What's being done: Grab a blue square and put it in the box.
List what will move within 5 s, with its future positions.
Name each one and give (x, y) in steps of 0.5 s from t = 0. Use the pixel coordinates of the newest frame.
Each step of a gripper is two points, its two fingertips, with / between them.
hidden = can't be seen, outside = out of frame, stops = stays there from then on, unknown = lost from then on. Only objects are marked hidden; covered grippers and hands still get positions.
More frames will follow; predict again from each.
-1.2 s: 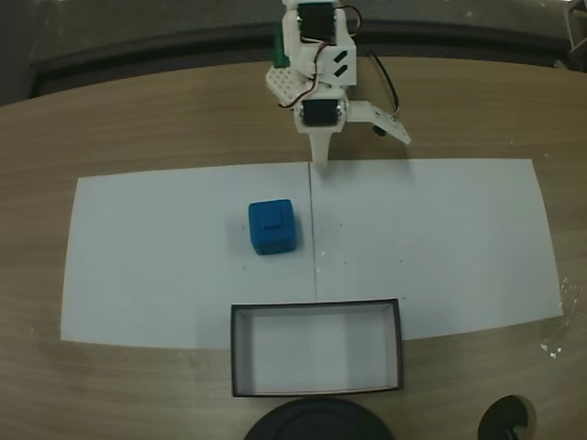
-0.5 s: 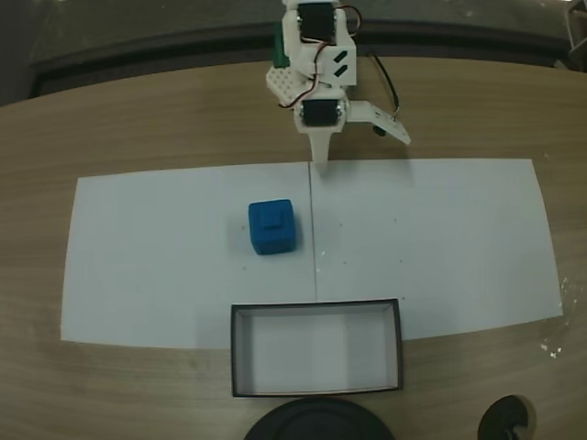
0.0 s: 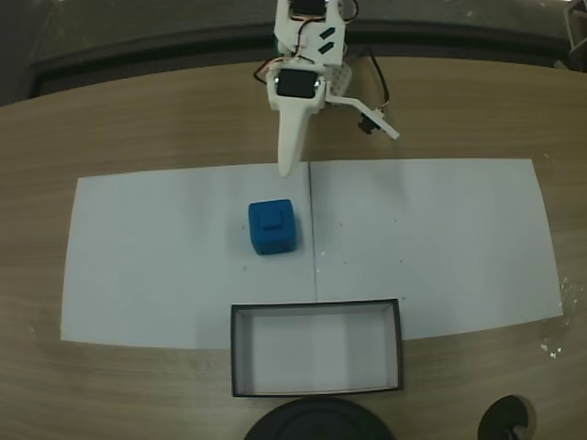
blue cube: (272, 227) (272, 227) (272, 227) (271, 231) (303, 250) (341, 301) (313, 342) (300, 343) (310, 344) stops
white robot gripper: (284, 175)/(286, 171) (276, 211)/(280, 188) (267, 248)/(274, 205) (263, 258)/(270, 216) (298, 272)/(299, 239) (340, 324)/(335, 289) (332, 337)/(330, 298) (345, 299)/(340, 259) outside outside (308, 175)/(309, 170)

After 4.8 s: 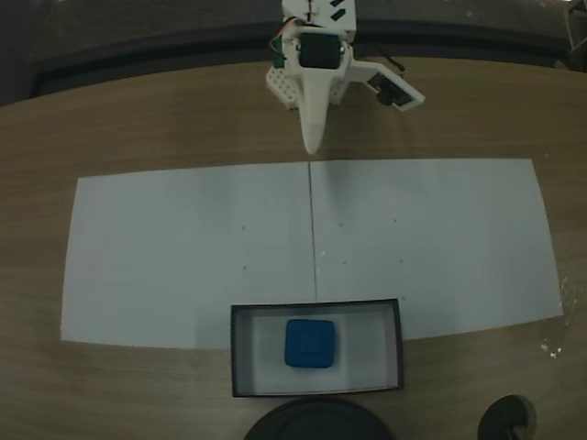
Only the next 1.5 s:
white robot gripper: (312, 153)/(312, 150) (306, 192)/(306, 187) (312, 176)/(311, 169) (318, 171)/(317, 165)

